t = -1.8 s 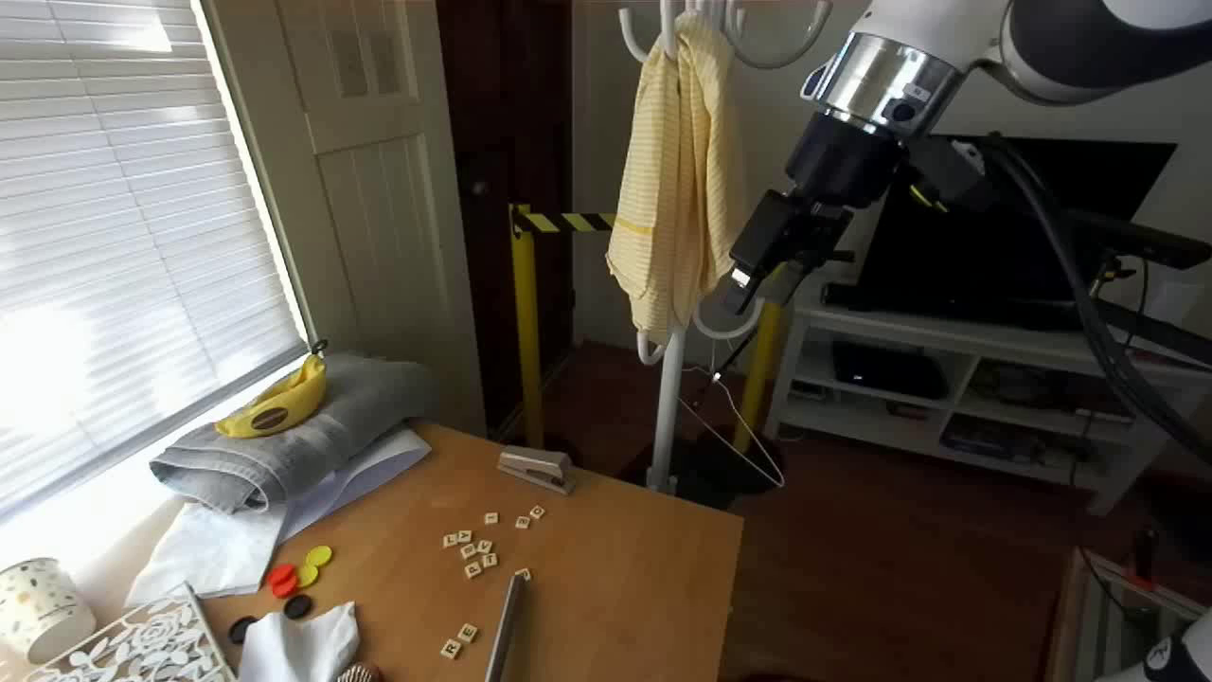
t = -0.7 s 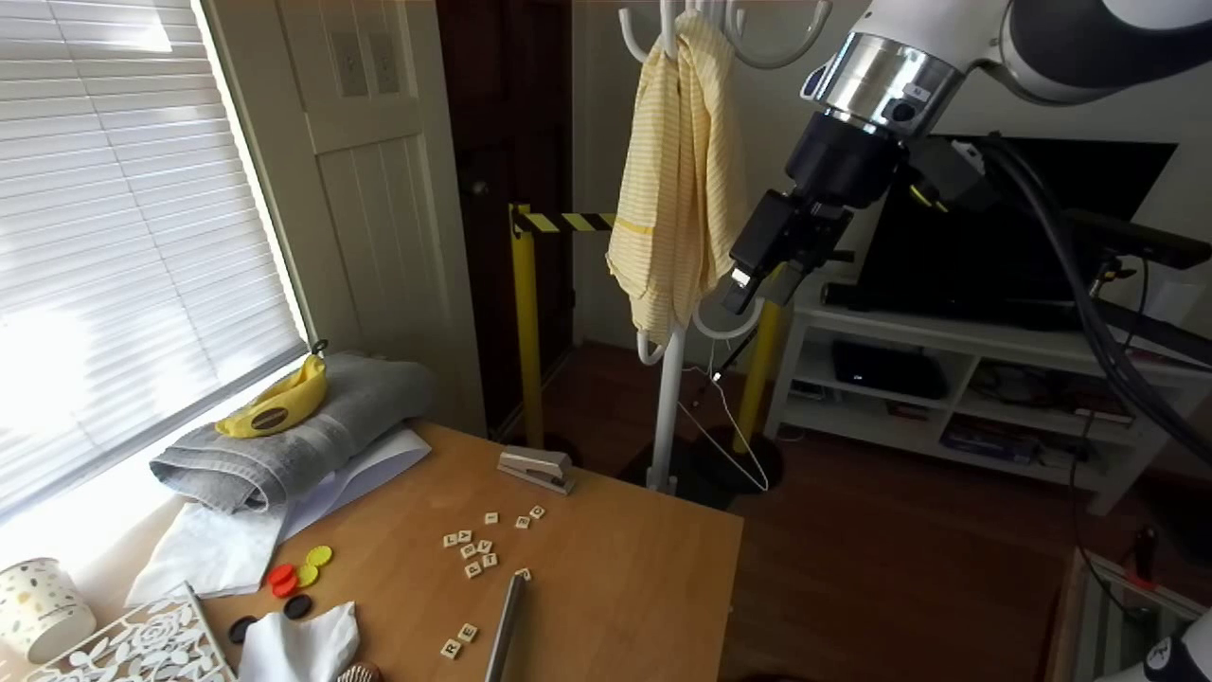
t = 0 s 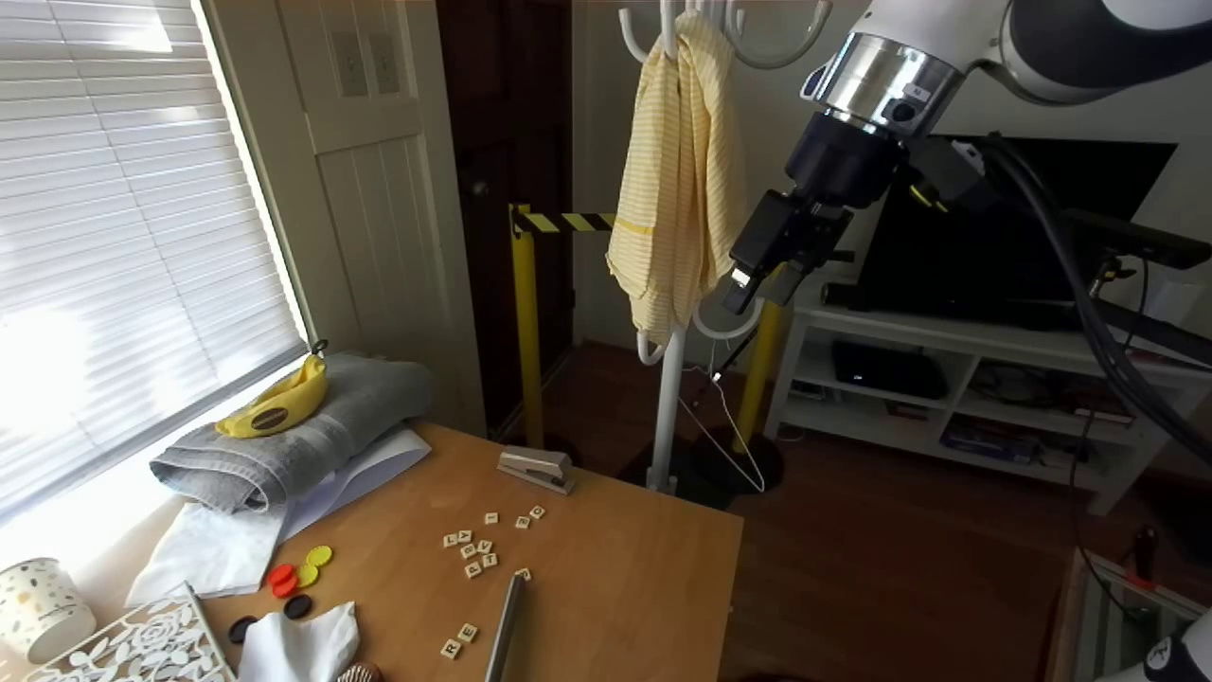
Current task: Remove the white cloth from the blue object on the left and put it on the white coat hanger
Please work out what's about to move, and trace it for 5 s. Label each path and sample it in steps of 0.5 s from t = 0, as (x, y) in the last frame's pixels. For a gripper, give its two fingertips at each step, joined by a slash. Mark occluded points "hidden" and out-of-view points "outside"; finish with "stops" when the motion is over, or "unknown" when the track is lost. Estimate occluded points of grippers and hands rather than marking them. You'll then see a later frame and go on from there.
black robot gripper: (731, 309)/(773, 301) (731, 309)/(773, 301) (716, 335)/(749, 324) (688, 423)/(713, 401) (649, 605)/(661, 570) (638, 680)/(642, 654) outside outside outside outside outside

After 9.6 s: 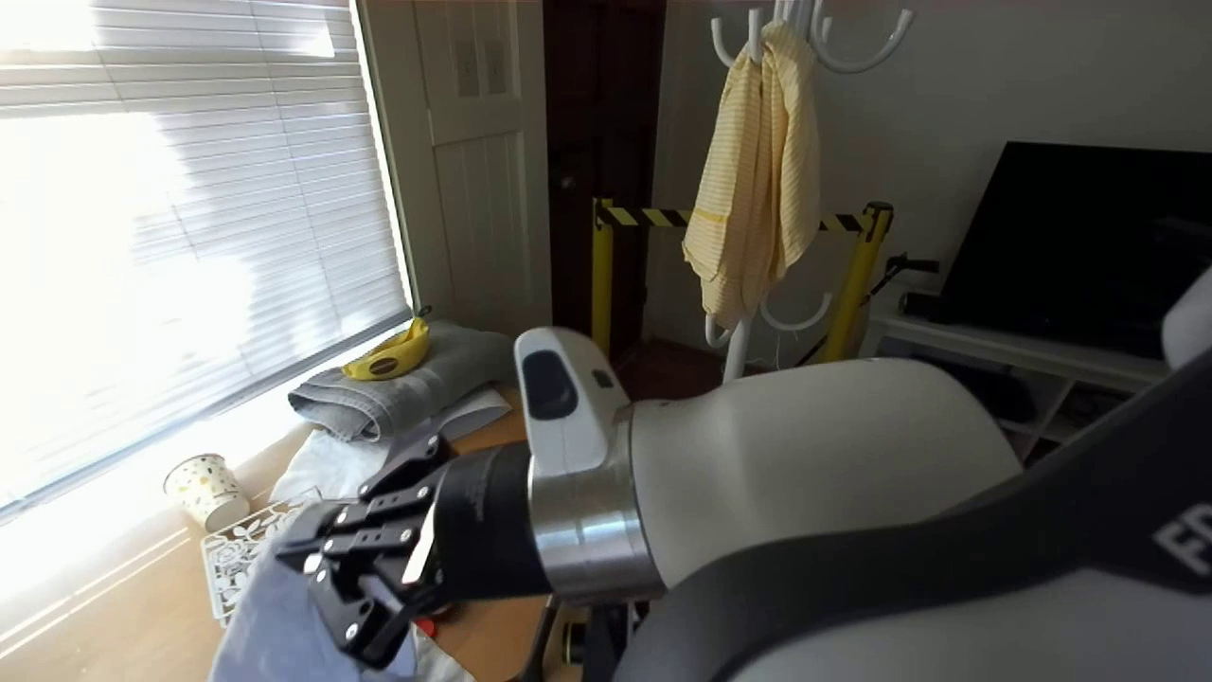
white cloth: (299, 629) (432, 563) (564, 497) (689, 440) (701, 482) (739, 446) (834, 387) (884, 361) (951, 306) (1005, 231) (987, 197)
black robot gripper: (275, 555)/(284, 542) (417, 484)/(426, 473) (559, 413)/(568, 405) (692, 350)/(701, 345) (706, 389)/(713, 383) (752, 367)/(759, 362) (853, 320)/(857, 314) (915, 282)/(919, 276) (984, 218)/(988, 213) (1030, 135)/(1034, 130) (1014, 93)/(1018, 86)

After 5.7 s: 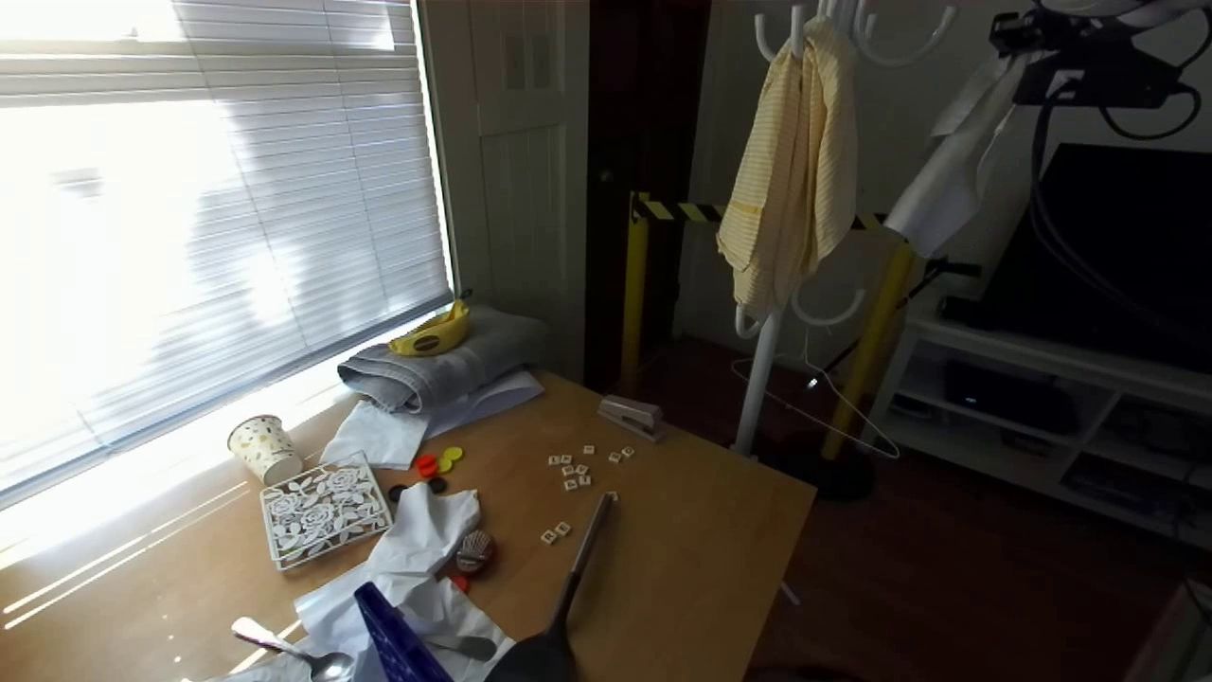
white cloth: (962, 152) (965, 144) (968, 136) (946, 79) (901, 57) (888, 67) (875, 81) (858, 79) (887, 93) stops
black robot gripper: (992, 36)/(996, 28) (990, 26)/(994, 18) (988, 15)/(991, 8) outside outside outside (826, 57)/(829, 51) (810, 109)/(814, 104) (844, 86)/(847, 81) (859, 82)/(863, 76) (852, 108)/(856, 102)

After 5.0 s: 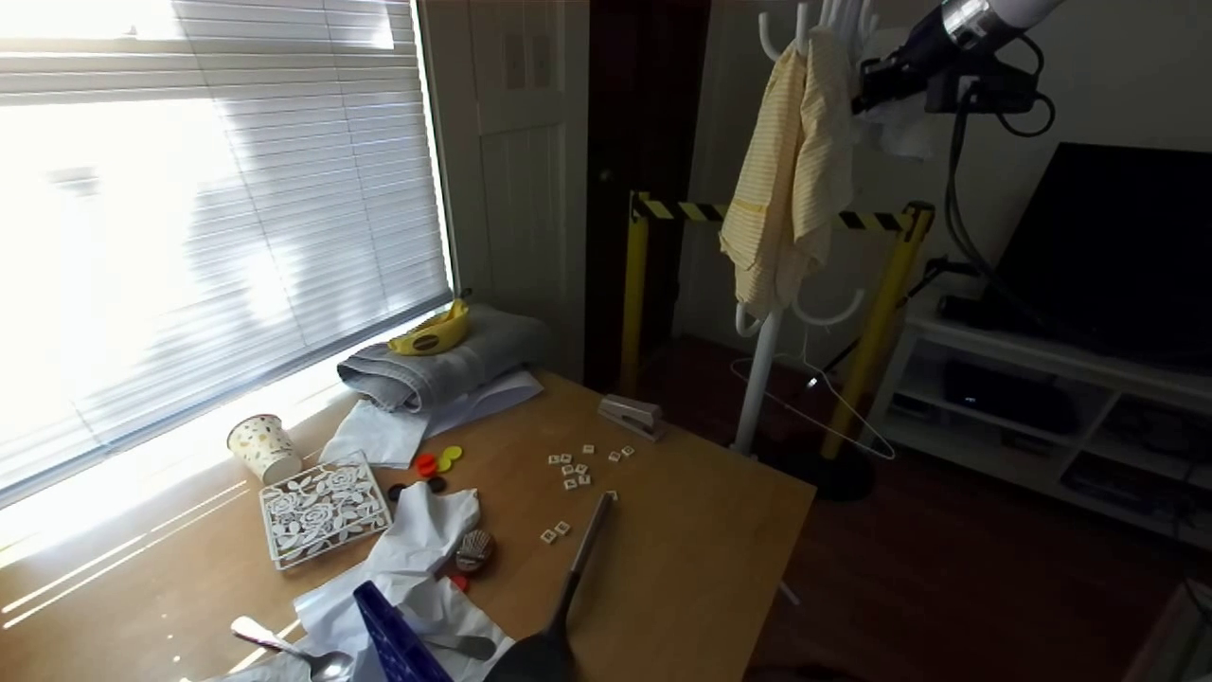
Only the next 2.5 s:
white cloth: (892, 98) (890, 94) (882, 89) (872, 92) (874, 89) (890, 70)
black robot gripper: (852, 108)/(856, 102) (848, 118)/(852, 112) (843, 127)/(845, 121) (830, 147)/(830, 138) (832, 110)/(829, 97) (846, 27)/(843, 13)

